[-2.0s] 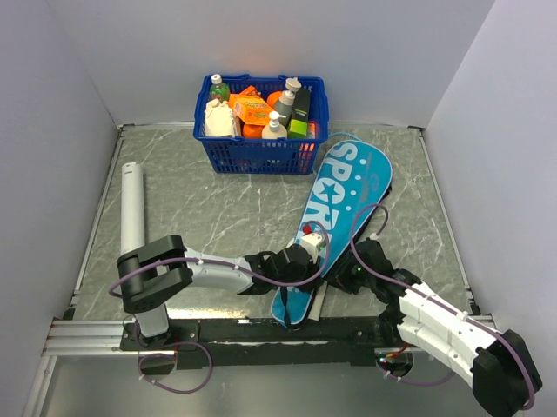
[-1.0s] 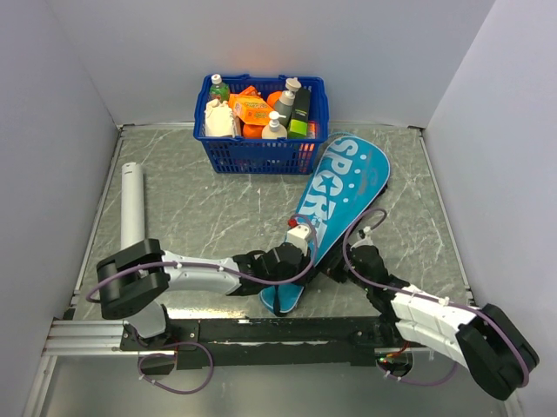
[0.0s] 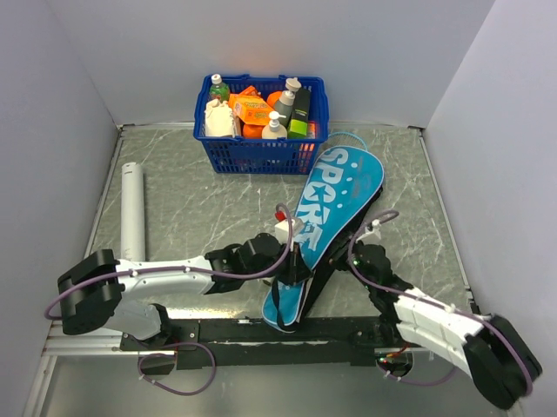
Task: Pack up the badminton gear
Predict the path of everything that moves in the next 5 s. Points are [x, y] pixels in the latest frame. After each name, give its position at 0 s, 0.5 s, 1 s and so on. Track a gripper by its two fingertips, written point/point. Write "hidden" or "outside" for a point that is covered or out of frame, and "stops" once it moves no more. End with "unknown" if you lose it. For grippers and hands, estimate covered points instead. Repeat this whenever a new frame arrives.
blue SPORT racket bag: [329, 218] [329, 217] [329, 217] [329, 217] [326, 217] [323, 214] [318, 202] [317, 189] stops
blue badminton racket: [327, 229] [327, 228] [327, 228] hidden hidden hidden [317, 198] [318, 184] stops
robot's left gripper: [313, 274]/[313, 274] [311, 270]/[311, 270] [310, 268]/[310, 268] [310, 267]/[310, 267] [307, 270]/[307, 270] [301, 263]/[301, 263] [284, 224]/[284, 224] [265, 190]/[265, 190] [259, 185]/[259, 185] stops
robot's right gripper: [316, 244]/[318, 246] [332, 245]/[334, 247] [316, 270]/[321, 273] [310, 267]/[313, 269] [298, 264]/[301, 266] [286, 252]/[289, 254] [303, 240]/[309, 242] [306, 271]/[317, 271] [279, 258]/[294, 259] [270, 252]/[287, 253] [271, 257]/[287, 258]

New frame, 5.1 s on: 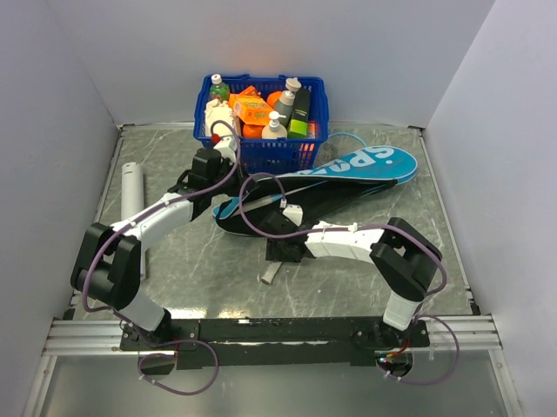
blue SPORT racket bag: [317, 189] [318, 191] [320, 194] [323, 197] [326, 198] [331, 199] [331, 199] [335, 195] [340, 190] [345, 181] [345, 180]
blue badminton racket: [312, 205] [320, 220] [327, 247] [325, 268] [325, 275] [325, 275] [325, 275] [330, 291] [338, 311] stops
blue badminton racket: [319, 183] [319, 185] [321, 189] [322, 193] [325, 196] [328, 199] [328, 199] [332, 195] [338, 190] hidden hidden
robot's left gripper: [257, 185]/[257, 185] [257, 189]/[257, 189] [268, 196]/[268, 196] [272, 205]/[272, 205] [274, 210]/[275, 210] [281, 218]/[281, 218] [281, 219]/[282, 219] [281, 220]/[282, 220] [291, 211]/[291, 211] [295, 206]/[295, 207] [295, 201]/[296, 201]
robot's right gripper: [271, 257]/[285, 258] [303, 278]/[310, 279] [322, 337]/[330, 336] [307, 339]/[330, 338] [325, 290]/[345, 294] [322, 260]/[333, 261] [321, 258]/[327, 258] [327, 263]/[327, 263] [338, 294]/[338, 294] [334, 308]/[334, 308] [337, 309]/[337, 309]

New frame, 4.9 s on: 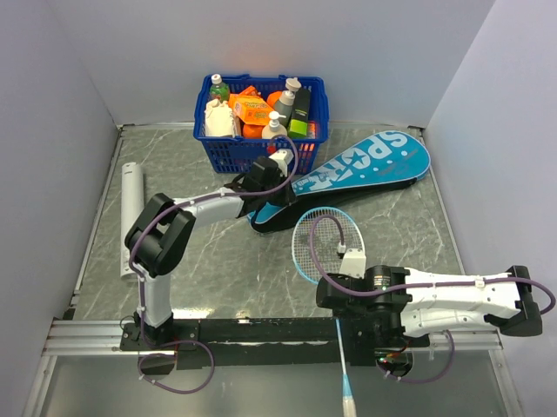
blue SPORT racket bag: [347, 177] [339, 188] [334, 191] [334, 191] [329, 197] [323, 207] [320, 215] [317, 221] [318, 221] [323, 219] [324, 219]
blue badminton racket: [337, 313] [332, 307] [326, 310] [326, 314] [330, 316] [330, 307] [325, 285] [327, 252] [327, 239] stops
robot's left gripper: [296, 199]/[296, 199] [291, 215]/[291, 215] [291, 220]/[291, 220] [291, 216]/[291, 216] [288, 214]/[288, 214] [287, 236]/[287, 236] [288, 255]/[288, 255] [288, 268]/[288, 268] [295, 267]/[295, 267] [300, 270]/[300, 270] [302, 269]/[302, 269]
robot's right gripper: [336, 310]/[336, 310] [332, 303]/[332, 303] [326, 308]/[326, 308] [326, 317]/[326, 317] [330, 317]/[330, 317] [328, 306]/[328, 306] [327, 272]/[327, 272] [329, 238]/[329, 238] [322, 218]/[332, 220] [325, 257]/[336, 259] [309, 298]/[321, 300]

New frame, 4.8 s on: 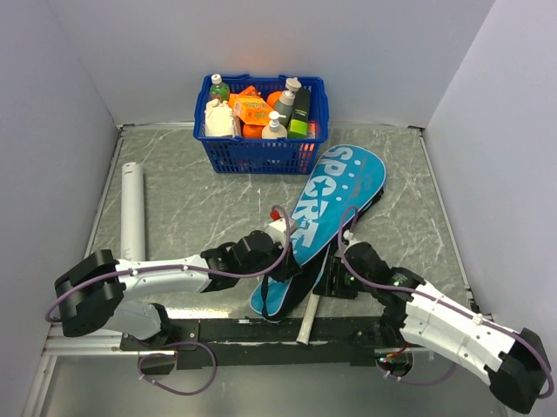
blue badminton racket: [328, 238] [326, 234] [325, 230] [323, 226] [324, 225] [325, 228] [326, 230] hidden hidden hidden hidden
robot's left gripper: [302, 269]/[302, 269] [302, 269]/[302, 269] [303, 275]/[303, 275] [303, 272]/[303, 272] [304, 271]/[304, 271] [307, 274]/[307, 274] [307, 279]/[307, 279] [307, 280]/[307, 280] [305, 280]/[305, 280] [301, 275]/[301, 275] [305, 285]/[306, 286]
robot's right gripper: [313, 291]/[325, 292] [312, 299]/[313, 300] [306, 280]/[310, 281] [297, 271]/[301, 273] [293, 268]/[297, 270] [304, 263]/[315, 267] [314, 271]/[321, 274] [307, 276]/[311, 277] [298, 271]/[300, 272] [296, 267]/[303, 269] [326, 266]/[338, 270]

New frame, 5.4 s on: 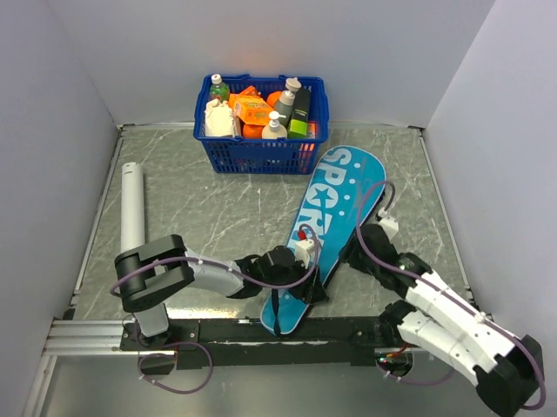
blue SPORT racket bag: [331, 223] [331, 223] [329, 224] [317, 226] [305, 216] [298, 210] [298, 210] [298, 210] [298, 210] [298, 210] [281, 212]
robot's left gripper: [318, 291]/[329, 299] [326, 279]/[332, 283] [321, 269]/[321, 269] [295, 264]/[295, 264] [262, 239]/[262, 239] [242, 233]/[242, 233] [240, 233]/[241, 233] [241, 234]/[241, 234] [242, 237]/[242, 237] stops
robot's right gripper: [341, 252]/[355, 259] [359, 190]/[360, 191] [361, 190]/[361, 190] [362, 209]/[362, 209] [349, 243]/[349, 243] [359, 244]/[364, 246] [370, 231]/[375, 235] [368, 221]/[374, 226] [364, 221]/[368, 225] [366, 223]/[366, 223] [346, 226]/[346, 226]

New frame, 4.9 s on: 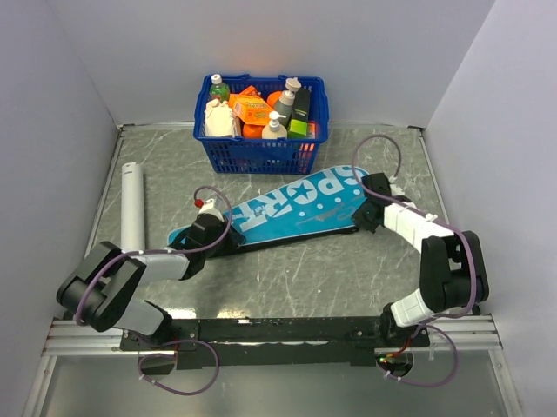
blue SPORT racket bag: [288, 212] [263, 211] [264, 211] [260, 212] [282, 209] [305, 207] [306, 207] [306, 208] [315, 208] [331, 208] [341, 210]
white shuttlecock tube: [132, 220] [126, 221] [124, 221] [118, 221] [125, 221] [132, 220] [125, 220] stops
robot's left gripper: [244, 237]/[244, 237] [247, 238]/[247, 238] [249, 238]/[249, 238] [253, 238]/[253, 238] [241, 222]/[248, 221] [210, 222]/[217, 219] [188, 216]/[196, 210] [182, 228]/[190, 221] [189, 226]/[191, 224] [216, 231]/[218, 230] [227, 248]/[229, 247]
robot's right gripper: [356, 224]/[356, 224] [322, 229]/[322, 229] [310, 230]/[310, 230] [286, 229]/[286, 229] [309, 224]/[309, 224] [335, 224]/[335, 224] [338, 227]/[338, 227] [338, 227]/[338, 227] [338, 227]/[338, 227] [303, 231]/[303, 231] [264, 248]/[264, 248]

